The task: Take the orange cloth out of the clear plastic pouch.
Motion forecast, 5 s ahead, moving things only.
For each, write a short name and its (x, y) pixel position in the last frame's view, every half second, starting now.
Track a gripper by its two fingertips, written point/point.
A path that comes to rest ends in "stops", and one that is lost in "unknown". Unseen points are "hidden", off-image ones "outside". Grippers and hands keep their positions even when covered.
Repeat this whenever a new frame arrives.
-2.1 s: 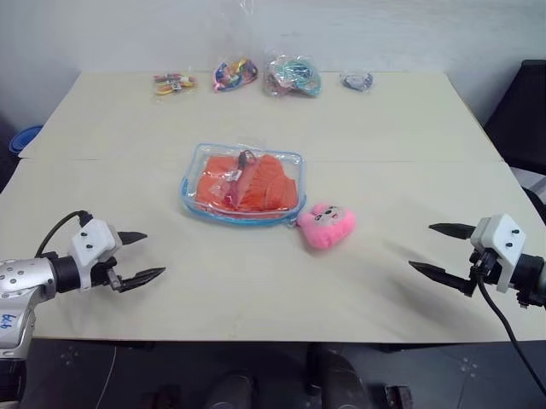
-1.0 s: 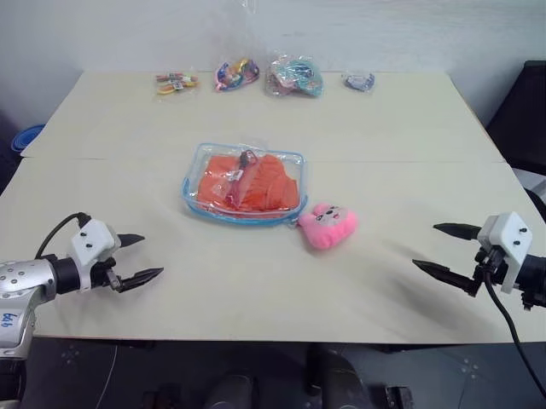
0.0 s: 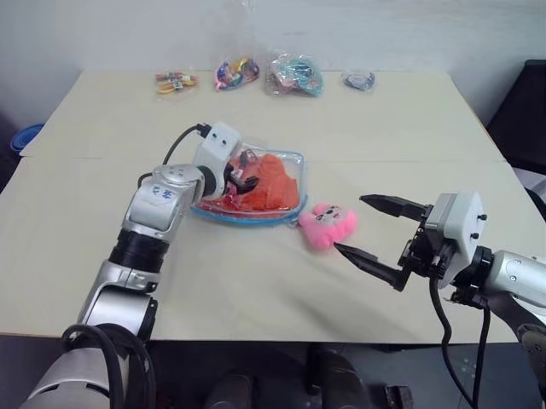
red lanyard in clear wrapper: (238, 177) (237, 176) (202, 170) (79, 179) (63, 222) (62, 227) (56, 231) (59, 227) stops
clear plastic pouch with blue trim: (245, 185) (245, 185) (244, 185) (243, 184) (243, 184) (242, 184) (239, 185) (241, 184) (239, 191) (235, 204) (234, 208)
orange cloth: (247, 184) (247, 184) (247, 184) (244, 184) (244, 184) (243, 184) (239, 185) (242, 184) (240, 192) (237, 204) (236, 209)
left gripper: (238, 164)/(259, 179) (236, 169)/(257, 181) (205, 170)/(211, 173) (78, 177)/(84, 180) (51, 219)/(64, 221) (53, 191)/(87, 200) (169, 153)/(184, 195) (195, 182)/(190, 220) (203, 200)/(198, 224) (196, 228)/(193, 233) (194, 229)/(192, 244)
right gripper: (359, 198)/(333, 244) (363, 195)/(336, 240) (359, 194)/(334, 240) (337, 198)/(321, 249) (327, 201)/(315, 252) (331, 203)/(318, 253) (337, 203)/(323, 251) (343, 207)/(327, 254) (344, 211)/(329, 259) (347, 216)/(333, 265) (348, 220)/(335, 268)

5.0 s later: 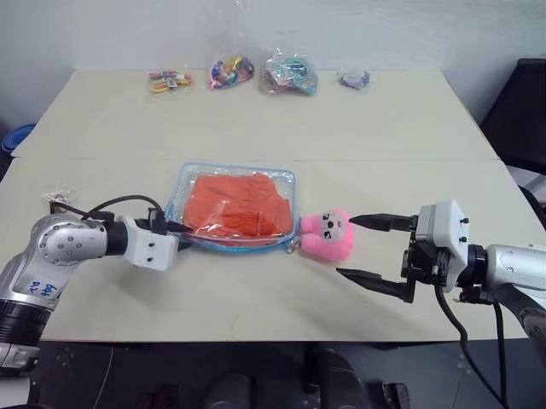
red lanyard in clear wrapper: (58, 227) (58, 227) (49, 232) hidden hidden (45, 233) stops
clear plastic pouch with blue trim: (234, 208) (234, 208) (227, 210) (226, 210) stops
orange cloth: (236, 209) (236, 209) (229, 210) (229, 210) (228, 211) stops
pink plush keychain: (328, 236) (328, 236) (322, 235) (318, 240) (282, 260) (263, 273) (268, 271) (274, 270) (277, 271) (256, 275) (256, 273)
left gripper: (194, 229)/(192, 244) (194, 198)/(200, 234) (232, 210)/(234, 248) (234, 205)/(238, 243) (235, 214)/(239, 249) (232, 239)/(236, 273) (246, 243)/(252, 272) (258, 250)/(266, 272) (265, 270)/(268, 273) (244, 272)/(245, 275) (245, 270)/(245, 273)
right gripper: (348, 220)/(335, 268) (362, 206)/(338, 237) (343, 219)/(319, 230) (326, 225)/(319, 229) (285, 244)/(280, 253) (261, 251)/(255, 281) (278, 238)/(278, 280) (294, 228)/(299, 278) (308, 228)/(312, 273) (291, 214)/(293, 253) (273, 221)/(275, 244)

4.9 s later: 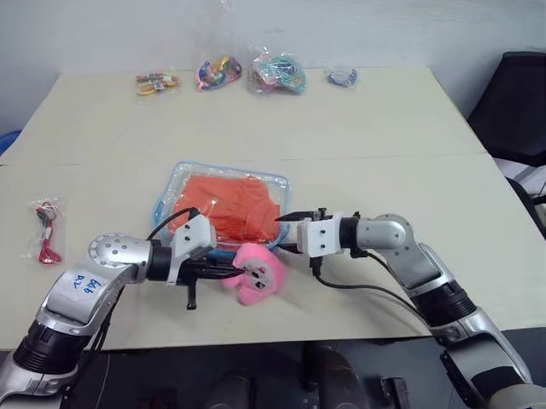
red lanyard in clear wrapper: (47, 232) (41, 235) (41, 235) (41, 235) (47, 232) (52, 229) (57, 226) stops
clear plastic pouch with blue trim: (224, 210) (218, 211) (240, 211) (266, 211) (272, 211) (279, 211) (284, 211) (285, 211) (284, 211) (290, 211) (305, 209)
orange cloth: (225, 210) (222, 211) (241, 211) (265, 212) (271, 213) (277, 213) (283, 214) (283, 214) (282, 214) (289, 216) (305, 210)
pink plush keychain: (255, 273) (258, 273) (222, 256) (177, 236) (182, 231) (186, 226) (191, 224) (191, 225) (190, 225) (203, 222) (218, 235)
left gripper: (245, 270)/(245, 273) (247, 269)/(247, 272) (211, 252)/(211, 255) (166, 231)/(166, 233) (161, 213)/(167, 228) (156, 194)/(168, 223) (184, 169)/(194, 212) (228, 189)/(222, 231) (240, 193)/(233, 232) (245, 217)/(244, 220) (272, 227)/(272, 230)
right gripper: (275, 220)/(276, 245) (267, 228)/(273, 240) (288, 236)/(293, 240) (314, 239)/(318, 244) (321, 228)/(319, 250) (327, 216)/(320, 257) (333, 209)/(320, 259) (333, 214)/(318, 263) (334, 224)/(320, 274) (336, 225)/(321, 274) (319, 262)/(314, 279)

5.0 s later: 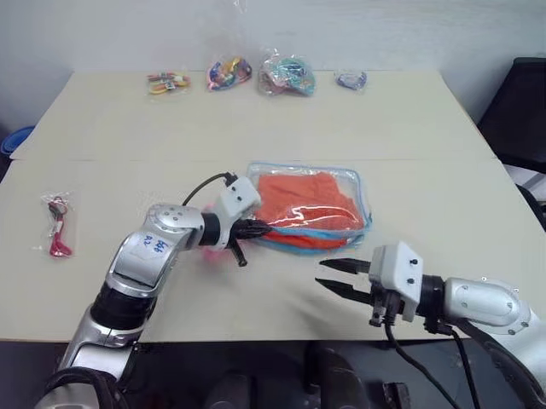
red lanyard in clear wrapper: (56, 226) (56, 226) (56, 226) (56, 226) (56, 226) (56, 226) (49, 231) (49, 231) (49, 231) (49, 231) (44, 234)
clear plastic pouch with blue trim: (305, 209) (306, 210) (307, 208) (307, 208) (308, 207) (308, 205) (298, 199) (294, 197) (293, 196) (293, 195) (288, 194)
orange cloth: (305, 210) (306, 210) (305, 208) (305, 208) (306, 206) (306, 205) (298, 199) (296, 197) (296, 197) (295, 196) (291, 194)
pink plush keychain: (218, 235) (224, 241) (229, 243) (229, 243) (233, 243) (235, 244) stops
left gripper: (272, 227)/(272, 230) (279, 229)/(278, 232) (281, 223)/(280, 226) (282, 225)/(282, 228) (285, 221)/(284, 223) (286, 219)/(285, 222) stops
right gripper: (319, 262)/(314, 279) (317, 234)/(311, 250) (320, 223)/(311, 247) (314, 227)/(311, 246) (315, 228)/(311, 246) (317, 227)/(312, 245) (321, 205)/(311, 236) (313, 215)/(307, 231) (309, 217)/(302, 230) (317, 202)/(300, 228) (304, 213)/(298, 219)

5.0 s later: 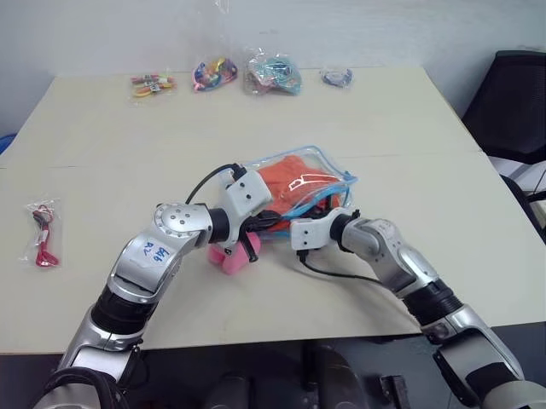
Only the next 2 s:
red lanyard in clear wrapper: (44, 234) (49, 231) (53, 229) stops
clear plastic pouch with blue trim: (288, 194) (299, 196) (307, 196) (315, 200) (313, 200)
orange cloth: (291, 194) (303, 211) (333, 221) (437, 204) (494, 171)
left gripper: (282, 216)/(282, 219) (279, 209)/(278, 212) (273, 200)/(274, 208) (269, 196)/(281, 224) (274, 194)/(284, 229)
right gripper: (304, 213)/(298, 219) (312, 226)/(313, 231) (350, 224)/(353, 228) (469, 186)/(470, 189) (515, 182)/(517, 186)

